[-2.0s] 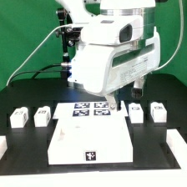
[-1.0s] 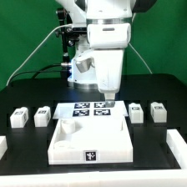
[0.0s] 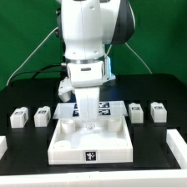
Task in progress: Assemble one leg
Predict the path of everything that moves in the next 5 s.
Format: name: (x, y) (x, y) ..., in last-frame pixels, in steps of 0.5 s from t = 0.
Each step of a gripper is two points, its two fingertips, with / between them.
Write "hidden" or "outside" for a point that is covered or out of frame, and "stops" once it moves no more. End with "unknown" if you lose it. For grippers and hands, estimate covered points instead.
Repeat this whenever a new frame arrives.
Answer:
white square tabletop: (91, 140) (91, 140) (91, 141) (91, 141) (123, 147) (135, 153) (136, 153) stops
gripper: (90, 127)/(89, 115) (90, 128)/(90, 119) (89, 124)/(89, 123) (89, 124)/(89, 123) (114, 128)/(114, 126) (126, 135)/(126, 133) (127, 137)/(125, 133) (127, 142)/(124, 129) (127, 143)/(123, 129) (135, 128)/(140, 116) (149, 117)/(170, 109)

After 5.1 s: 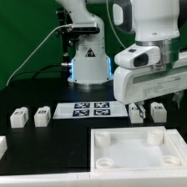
white table leg with tags: (159, 112) (159, 112) (159, 112) (159, 112) (159, 112) (159, 112) (159, 112) (160, 112) (161, 110) (159, 106) (162, 96)
gripper: (148, 117)/(172, 110) (154, 111)/(182, 108) (150, 108)/(177, 106) (151, 104)/(178, 103) (154, 107)/(180, 106) (151, 112)/(176, 111) (151, 112)/(175, 111) (157, 112)/(169, 111) (158, 112)/(169, 111) (156, 108)/(167, 107) (150, 87)/(164, 85)

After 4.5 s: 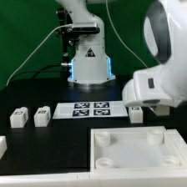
white table leg with tags: (159, 106) (162, 96) (165, 87) (167, 100) (170, 111) (170, 121) (170, 130) (171, 139) (172, 142) (173, 143) (173, 143)
gripper: (156, 108)/(167, 107) (150, 87)/(164, 85) (157, 73)/(172, 71) (159, 93)/(175, 90) (160, 102)/(176, 99) (160, 113)/(177, 110) (163, 127)/(180, 124) (160, 132)/(177, 129) (162, 134)/(179, 132) (154, 136)/(185, 130) (151, 136)/outside

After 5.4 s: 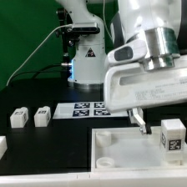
gripper: (151, 135)/outside (154, 120)/outside (153, 129)/outside (155, 131)/outside (165, 129)/(183, 127) (167, 126)/(183, 130) (170, 125)/(178, 130) (174, 125)/(180, 133) (155, 127)/outside (150, 135)/outside (162, 134)/(179, 134)

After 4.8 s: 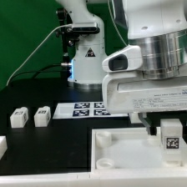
gripper: (154, 135)/(185, 134) (163, 133)/(179, 136) (171, 133)/(176, 139) (163, 131)/outside (157, 134)/outside (158, 137)/outside (166, 134)/(184, 137) (171, 136)/(180, 143) (173, 134)/outside (155, 134)/outside (157, 138)/outside

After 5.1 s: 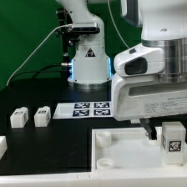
gripper: (157, 139)/outside (166, 136)/(185, 138) (169, 136)/(181, 143) (175, 136)/(182, 145) (158, 137)/outside (153, 141)/outside (164, 139)/(185, 139) (166, 137)/(180, 142) (176, 138)/(178, 146) (169, 136)/(185, 148) (161, 138)/outside

